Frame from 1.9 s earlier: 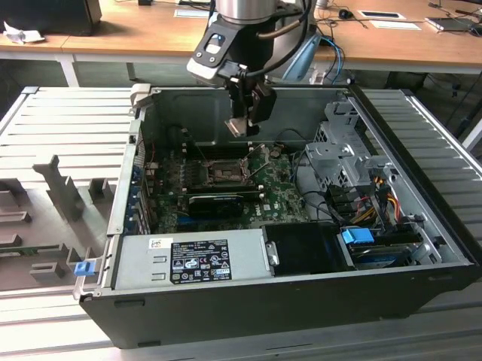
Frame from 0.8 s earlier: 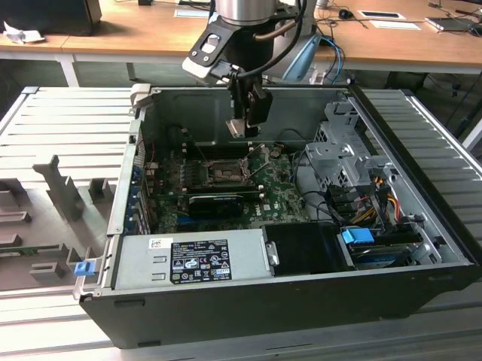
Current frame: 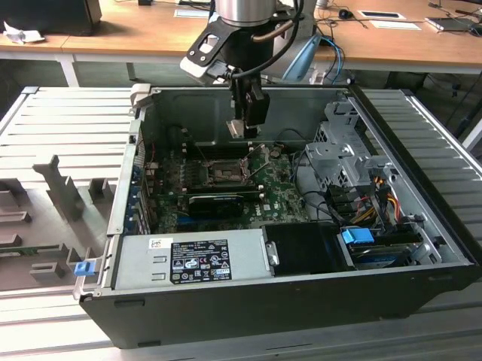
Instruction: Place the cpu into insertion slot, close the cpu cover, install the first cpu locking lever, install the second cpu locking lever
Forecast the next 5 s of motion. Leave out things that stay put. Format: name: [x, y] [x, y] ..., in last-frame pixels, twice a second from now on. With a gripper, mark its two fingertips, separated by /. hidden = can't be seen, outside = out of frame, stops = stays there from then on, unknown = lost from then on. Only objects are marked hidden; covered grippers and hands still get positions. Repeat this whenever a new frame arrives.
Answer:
square silver CPU: [242, 129] [242, 129] [242, 129] [242, 129] [242, 130] [242, 132] [242, 135] [241, 141] [238, 147] [235, 151] [232, 154]
gripper: [250, 141]/[242, 125] [250, 141]/[243, 125] [249, 142]/[243, 126] [249, 143]/[243, 126] [249, 143]/[244, 127] [248, 144]/[245, 128] [247, 150]/[244, 133] [246, 156]/[243, 139] [243, 161]/[239, 144] [238, 164]/[234, 148] [235, 166]/[232, 150]

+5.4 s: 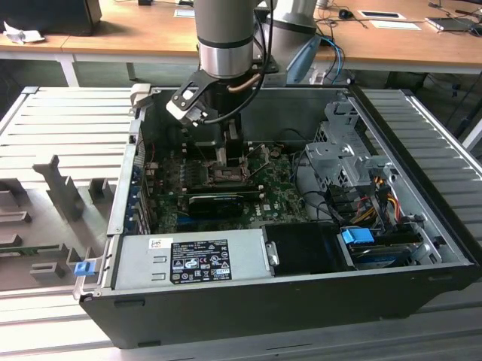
square silver CPU: [230, 156] [229, 160] [228, 164] [227, 166] [227, 168] stops
gripper: [233, 169]/[230, 153] [231, 173]/[228, 157] [231, 176]/[228, 160] [230, 178]/[228, 163] [230, 180]/[227, 165] stops

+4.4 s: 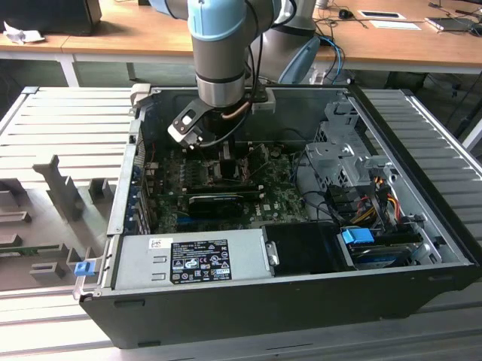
gripper: [229, 183]/[227, 168] [229, 183]/[227, 168] [229, 184]/[227, 168] [229, 184]/[227, 166] [229, 182]/[227, 164] [229, 179]/[228, 167] [228, 174]/[228, 171] [228, 171]/[228, 171] [228, 170]/[228, 170] [229, 170]/[229, 170] [229, 163]/[229, 163]

